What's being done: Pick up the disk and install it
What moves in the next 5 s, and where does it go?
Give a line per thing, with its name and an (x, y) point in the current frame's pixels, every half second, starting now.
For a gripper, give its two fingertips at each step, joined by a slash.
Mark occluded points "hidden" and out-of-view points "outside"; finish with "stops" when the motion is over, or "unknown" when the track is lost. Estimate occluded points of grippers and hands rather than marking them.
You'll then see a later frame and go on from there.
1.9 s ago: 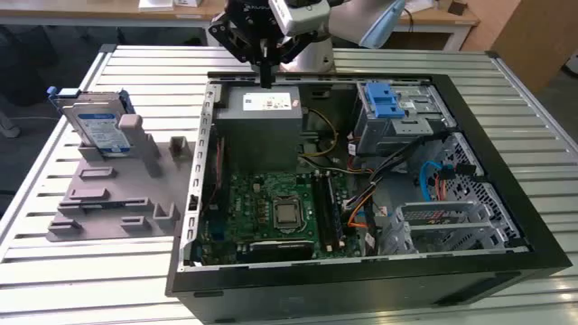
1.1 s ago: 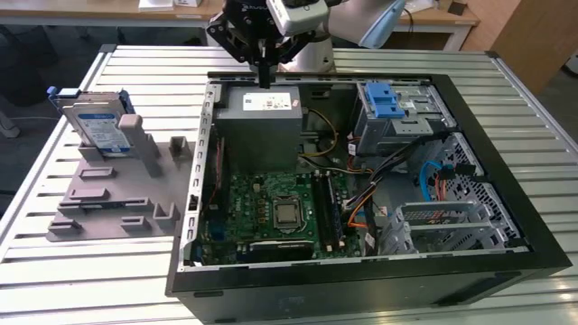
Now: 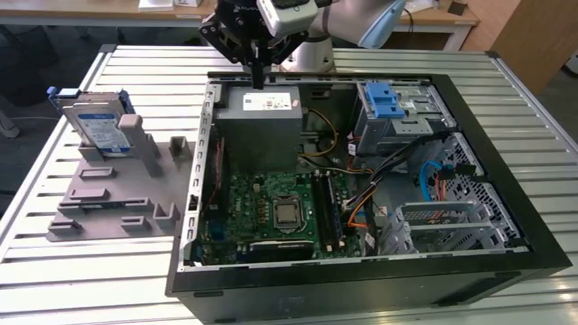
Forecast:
gripper: (262, 88)/(261, 88) (259, 88)/(258, 88) (257, 89)/(256, 89) (255, 89)/(254, 89) (253, 89)/(253, 89) (252, 90)/(252, 90) (251, 90)/(251, 90) (250, 90)/(249, 90) stops

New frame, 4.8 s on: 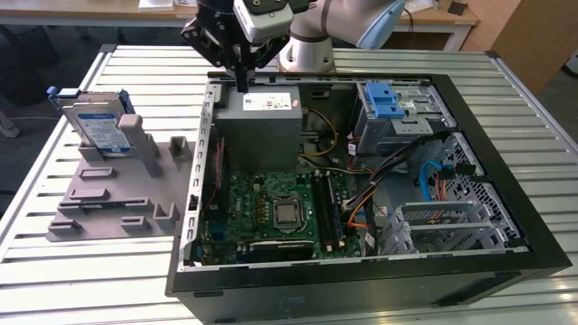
gripper: (246, 91)/(246, 91) (245, 92)/(245, 92) (244, 92)/(244, 92) (243, 93)/(242, 93) (241, 93)/(241, 93) (239, 94)/(239, 94) (238, 95)/(237, 95) (236, 95)/(236, 95) stops

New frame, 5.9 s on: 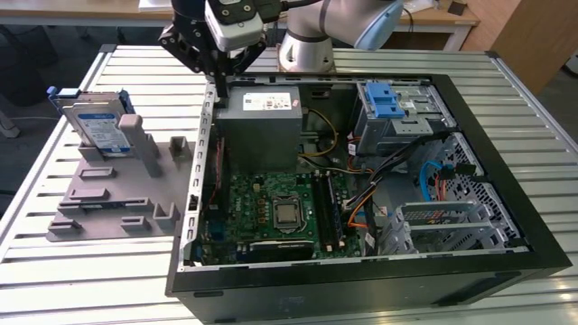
gripper: (228, 97)/(227, 97) (223, 97)/(223, 97) (216, 96)/(216, 96) (210, 96)/(210, 96) (206, 96)/(205, 96) (201, 95)/(200, 95) (197, 95)/(196, 95) (193, 95)/(193, 95) (190, 95)/(189, 95) (187, 95)/(186, 95) (184, 95)/(184, 95)

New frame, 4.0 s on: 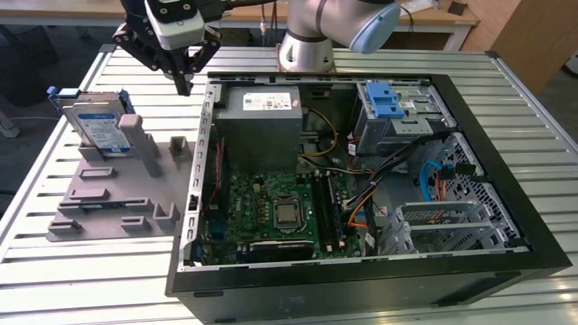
gripper: (190, 95)/(189, 95) (187, 95)/(186, 95) (184, 95)/(184, 95) (181, 96)/(181, 96) (179, 96)/(178, 96) (176, 96)/(175, 96) (173, 96)/(172, 96) (170, 96)/(170, 96) (166, 96)/(165, 96) (159, 95)/(158, 95) (153, 94)/(153, 94)

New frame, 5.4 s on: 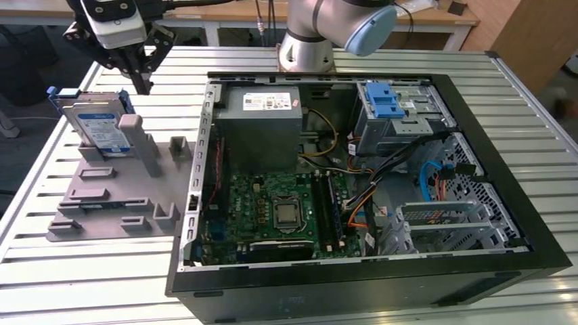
gripper: (150, 94)/(149, 94) (145, 94)/(144, 94) (140, 94)/(139, 94) (136, 94)/(135, 94) (131, 94)/(131, 94) (126, 94)/(126, 94) (120, 94)/(119, 94) (108, 92)/(108, 92) (97, 89)/(97, 89) (87, 87)/(86, 87) (80, 87)/(79, 87)

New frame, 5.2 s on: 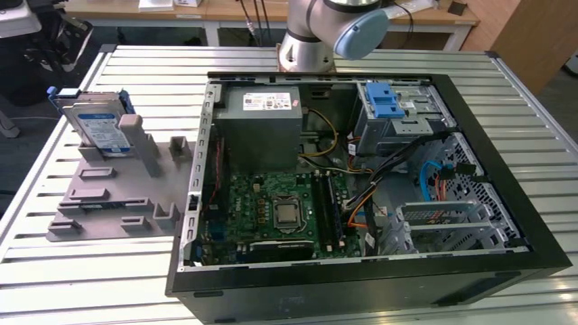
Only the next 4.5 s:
gripper: (77, 87)/(76, 87) (69, 87)/(68, 86) (64, 86)/(63, 86) (62, 86)/(61, 86) stops

